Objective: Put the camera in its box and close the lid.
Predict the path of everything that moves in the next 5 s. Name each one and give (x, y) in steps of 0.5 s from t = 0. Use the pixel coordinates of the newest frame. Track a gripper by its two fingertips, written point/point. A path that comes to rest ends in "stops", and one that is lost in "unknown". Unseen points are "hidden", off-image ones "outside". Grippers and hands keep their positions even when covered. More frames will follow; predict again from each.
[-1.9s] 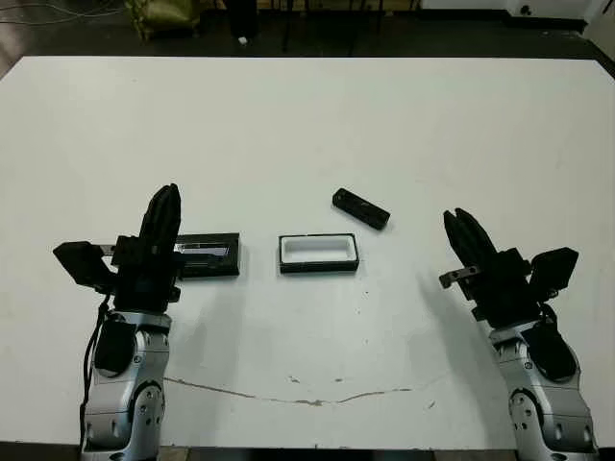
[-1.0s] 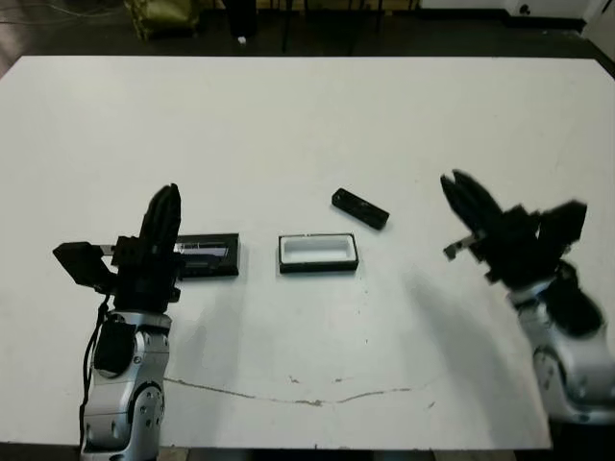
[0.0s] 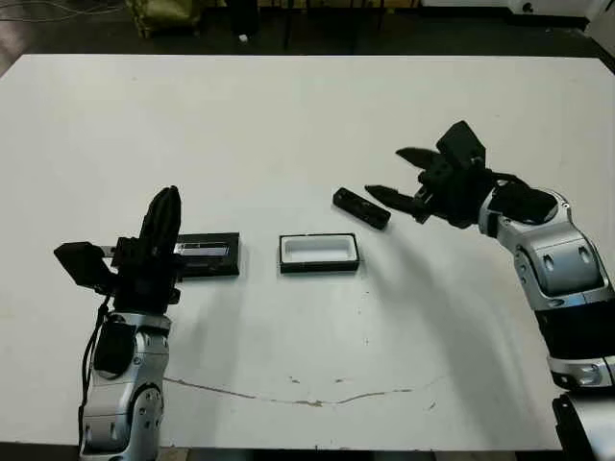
small black camera: (361, 208) (361, 208) (361, 208) (361, 208) (361, 208) (361, 208) (366, 208) (347, 205) (323, 201) (322, 225) (324, 235)
right gripper: (364, 187)/(395, 152) (361, 206)/(393, 165) (359, 213)/(389, 172) (354, 219)/(384, 179) (355, 225)/(380, 192) (358, 221)/(373, 203) (364, 221)/(375, 202) (349, 219)/(355, 197) (329, 217)/(329, 190) (327, 240)/(327, 213) (330, 249)/(329, 224)

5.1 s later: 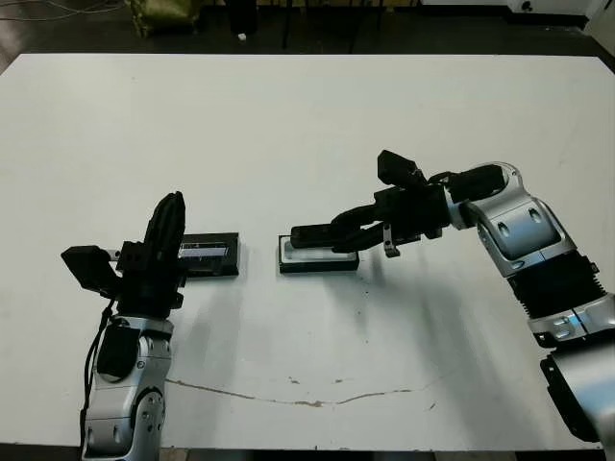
small black camera: (325, 235) (321, 243) (318, 247) stops
right gripper: (332, 250)/(330, 224) (330, 256)/(326, 230) (325, 259)/(321, 234) (314, 250)/(318, 220) (315, 234)/(323, 180) (328, 194)/(355, 134) (337, 186)/(361, 152) (337, 209)/(347, 193) (337, 233)/(344, 221) (340, 245)/(346, 233) (360, 212)/(367, 200)

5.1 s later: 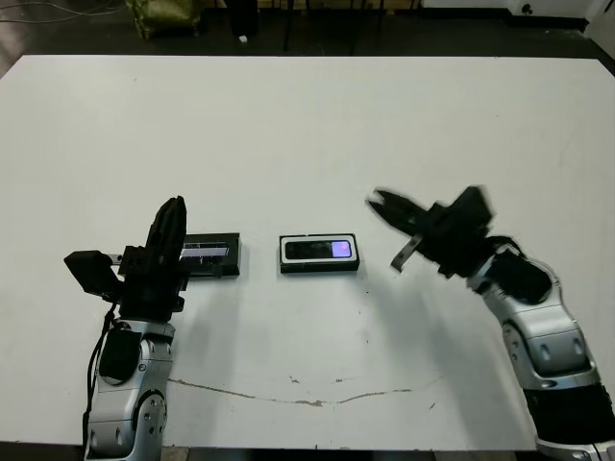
black box lid: (195, 255) (195, 255) (195, 255) (195, 255) (195, 255) (195, 255) (195, 255) (196, 254) (199, 244) (203, 234) (203, 234)
left gripper: (173, 198)/(182, 196) (143, 183)/(153, 182) (138, 145)/(150, 156) (168, 152)/(188, 198) (182, 185)/(183, 253) (190, 201)/(188, 266) (198, 216)/(192, 278) (202, 227)/(196, 287) (196, 222)/(195, 280) (190, 217)/(194, 274) (185, 219)/(193, 270)
right gripper: (366, 200)/(374, 189) (428, 180)/(437, 172) (451, 192)/(463, 188) (464, 199)/(475, 196) (457, 203)/(468, 201) stops

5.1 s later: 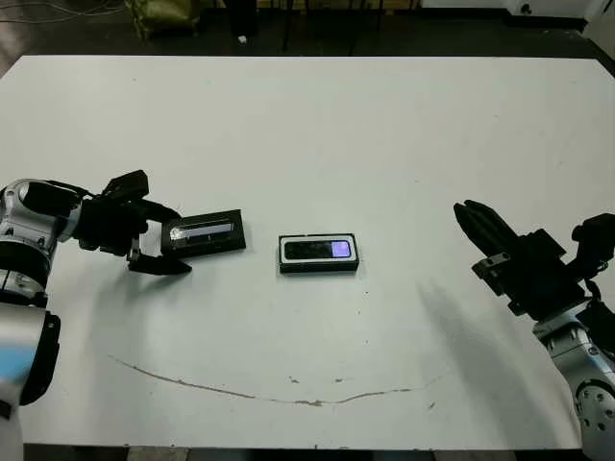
black box lid: (203, 234) (205, 231) (224, 196) (271, 201) (286, 213) (292, 224) (298, 234) (307, 236) (315, 239) (321, 243) (324, 245)
left gripper: (184, 220)/(192, 269) (179, 222)/(190, 255) (196, 190)/(210, 226) (242, 196)/(258, 234) (258, 209)/(272, 246) (265, 221)/(278, 257) (272, 232)/(283, 268) (280, 234)/(291, 270) (288, 235)/(298, 271) (294, 235)/(301, 271) (295, 236)/(303, 271)
right gripper: (455, 204)/(465, 200) (454, 206)/(464, 203) (454, 206)/(464, 202) (450, 207)/(461, 204) (449, 208)/(460, 205) (449, 209)/(460, 205) (449, 209)/(459, 206) (448, 211)/(459, 208) stops

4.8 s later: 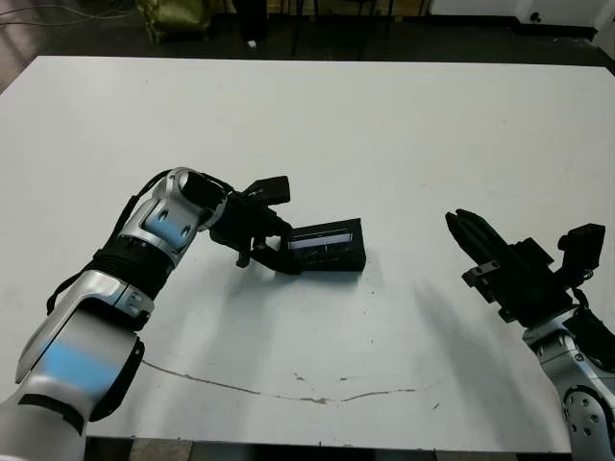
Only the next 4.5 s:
left gripper: (295, 235)/(302, 271) (295, 236)/(304, 272) (299, 235)/(307, 279) (313, 228)/(316, 290) (315, 175)/(332, 247) (301, 132)/(339, 189) (318, 172)/(338, 193) (329, 218)/(337, 225) (317, 230)/(325, 236) (240, 151)/(250, 154)
right gripper: (446, 213)/(456, 209) (445, 216)/(456, 213) (446, 217)/(456, 214) (445, 217)/(456, 213) (444, 218)/(456, 215) (442, 219)/(452, 216) stops

